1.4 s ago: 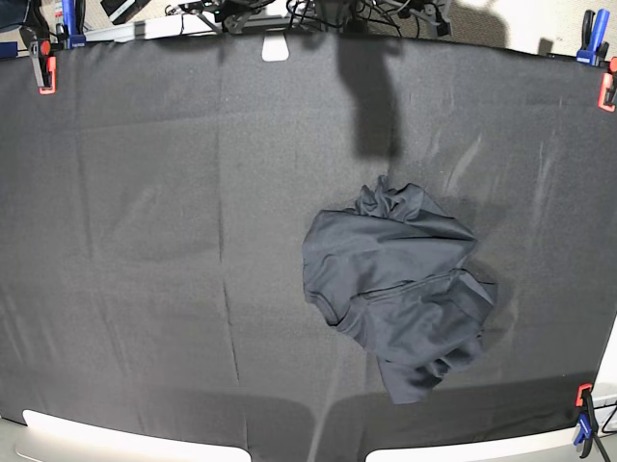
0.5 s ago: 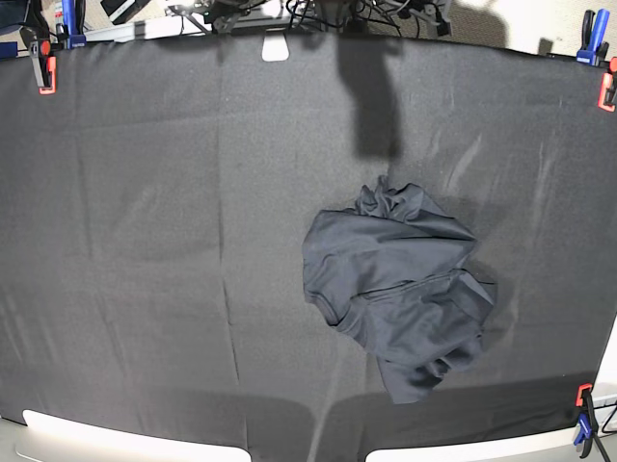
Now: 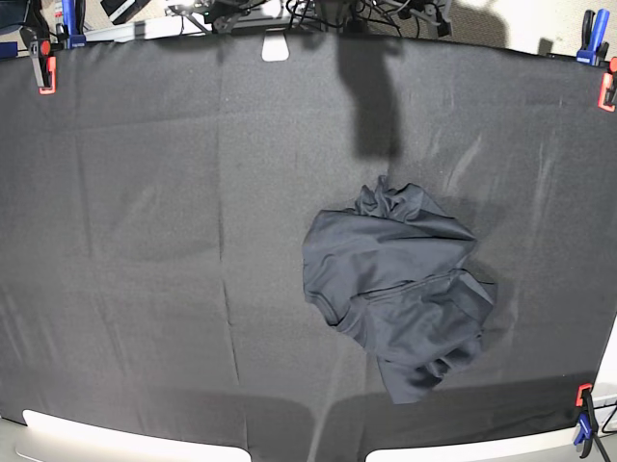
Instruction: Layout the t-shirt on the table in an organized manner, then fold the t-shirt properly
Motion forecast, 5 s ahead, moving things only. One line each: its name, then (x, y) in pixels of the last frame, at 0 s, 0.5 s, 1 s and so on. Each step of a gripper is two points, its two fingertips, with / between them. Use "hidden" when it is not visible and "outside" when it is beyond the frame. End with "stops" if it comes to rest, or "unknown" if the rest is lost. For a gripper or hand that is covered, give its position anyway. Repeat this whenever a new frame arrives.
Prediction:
dark navy t-shirt: (397, 283) (397, 283) (397, 283) (397, 283) (397, 283) (397, 283) (397, 283) (397, 283) (397, 283) (391, 284) (312, 272)
robot's left gripper: (413, 19)/(405, 21) outside outside outside (532, 83)/(522, 80) (540, 112)/(529, 110) (540, 113)/(529, 110) (541, 124)/(531, 122) stops
robot's right gripper: (254, 21)/(248, 23) (254, 9)/(248, 10) (223, 2)/(216, 3) outside (182, 94)/(170, 103) (200, 197)/(177, 210) (268, 275)/(242, 285) (305, 312)/(283, 317) (312, 286)/(293, 290) (294, 283)/(293, 284) (178, 261)/(177, 261)

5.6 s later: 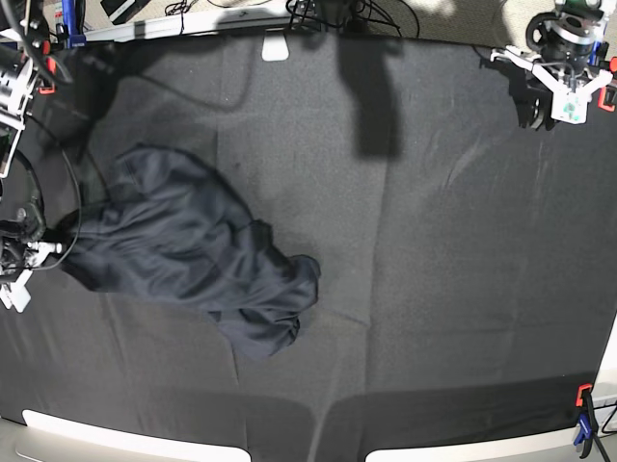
dark navy t-shirt: (197, 246) (197, 246) (197, 246) (197, 246) (197, 246) (195, 250) (185, 265) (175, 281) (161, 292) stops
robot's right gripper: (62, 251)/(59, 251) (21, 291)/(17, 289) (152, 297)/(146, 302) (225, 213)/(216, 230) (260, 211)/(244, 244) (262, 227)/(248, 248) (196, 345)/(195, 346) (125, 398)/(124, 398) (87, 430)/(86, 430) (84, 459)/outside (87, 457)/outside

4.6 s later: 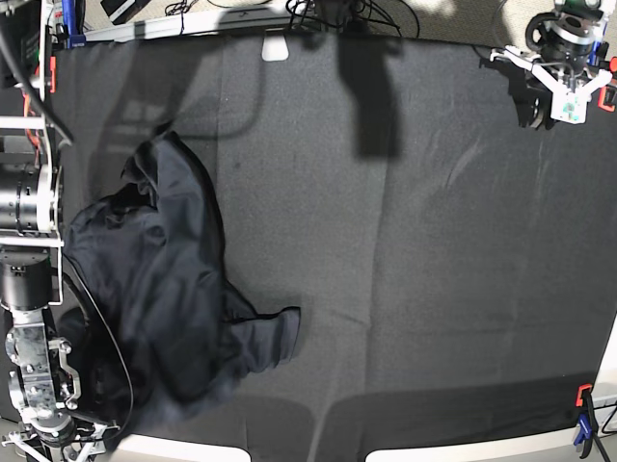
robot's left gripper: (542, 130)/(531, 127) (541, 131)/(530, 128) (475, 177)/(464, 172) (401, 228)/(390, 222) (324, 291)/(310, 278) (319, 313)/(306, 300) (288, 311)/(282, 294) (292, 319)/(287, 302) (306, 311)/(303, 300) (326, 327)/(326, 327) (394, 327)/(394, 327)
robot's right gripper: (88, 459)/outside (87, 450)/(60, 453) (82, 374)/(55, 379) (82, 278)/(56, 287) (99, 215)/(73, 218) (127, 201)/(100, 203) (130, 202)/(103, 203) (130, 199)/(104, 200) (131, 206)/(104, 208) (131, 223)/(103, 226) (145, 233)/(116, 238)

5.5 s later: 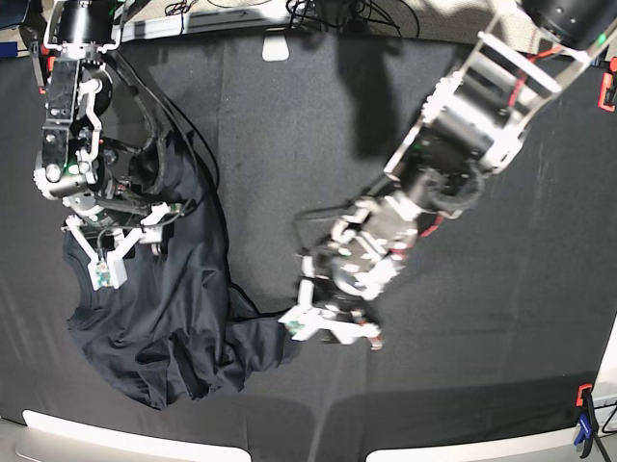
dark navy t-shirt: (165, 292) (165, 292) (165, 292) (165, 292) (165, 292) (165, 292) (175, 294) (188, 298) (212, 306) (224, 304) (224, 304)
robot's left gripper: (334, 337)/(318, 317) (368, 326)/(354, 314) (436, 322)/(421, 317) (499, 286)/(484, 287) (519, 256)/(505, 255) (521, 248)/(506, 248) (521, 248)/(506, 247) (521, 248)/(506, 247) (521, 241)/(506, 240) stops
robot's right gripper: (164, 254)/(135, 259) (197, 310)/(168, 322) (225, 308)/(209, 333) (259, 303)/(245, 329) (274, 315)/(264, 335) (267, 307)/(258, 328) (272, 316)/(266, 332) (335, 418)/(335, 418) outside (363, 432)/(341, 450) (376, 321)/(361, 345)

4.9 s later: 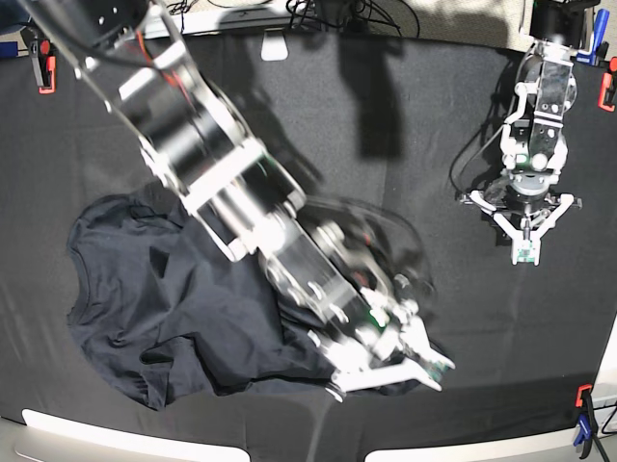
dark navy t-shirt: (224, 304) (224, 304) (224, 304) (236, 300) (251, 294) (267, 289) stops
robot's left gripper: (520, 240)/(506, 239) (521, 241)/(507, 240) (520, 241)/(506, 240) (520, 241)/(506, 240) (520, 240)/(506, 239) (518, 229)/(507, 228) (460, 220)/(451, 219) (421, 221)/(396, 215) (359, 293)/(333, 289) (427, 268)/(401, 266) (425, 199)/(402, 199)
robot's right gripper: (390, 331)/(375, 356) (316, 254)/(301, 277) (302, 252)/(287, 275) (290, 262)/(289, 264) (416, 306)/(415, 307) (452, 313)/(431, 335) (290, 319)/(271, 339) (151, 325)/(128, 336) (144, 300)/(122, 309) (144, 299)/(122, 308) (149, 301)/(128, 310)

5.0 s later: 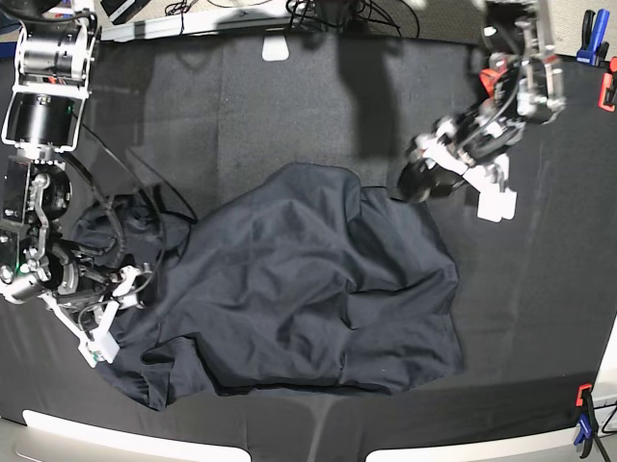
dark navy t-shirt: (268, 290) (268, 290) (268, 290) (272, 285) (277, 279) (305, 255) (325, 237) (328, 234) stops
robot's left gripper: (425, 199)/(402, 199) (423, 201)/(401, 204) (433, 218)/(408, 222) (401, 209)/(381, 213) (458, 228)/(455, 228) (549, 168)/(547, 168) (584, 142)/(581, 142) (580, 145)/(577, 145) stops
robot's right gripper: (149, 301)/(128, 310) (150, 301)/(128, 310) (150, 301)/(128, 310) (150, 301)/(128, 310) (150, 300)/(128, 309) (105, 269)/(83, 280) (64, 231)/(43, 239) (126, 150)/(104, 161) (124, 126)/(102, 127) (140, 159)/(119, 155) (177, 169)/(159, 165)

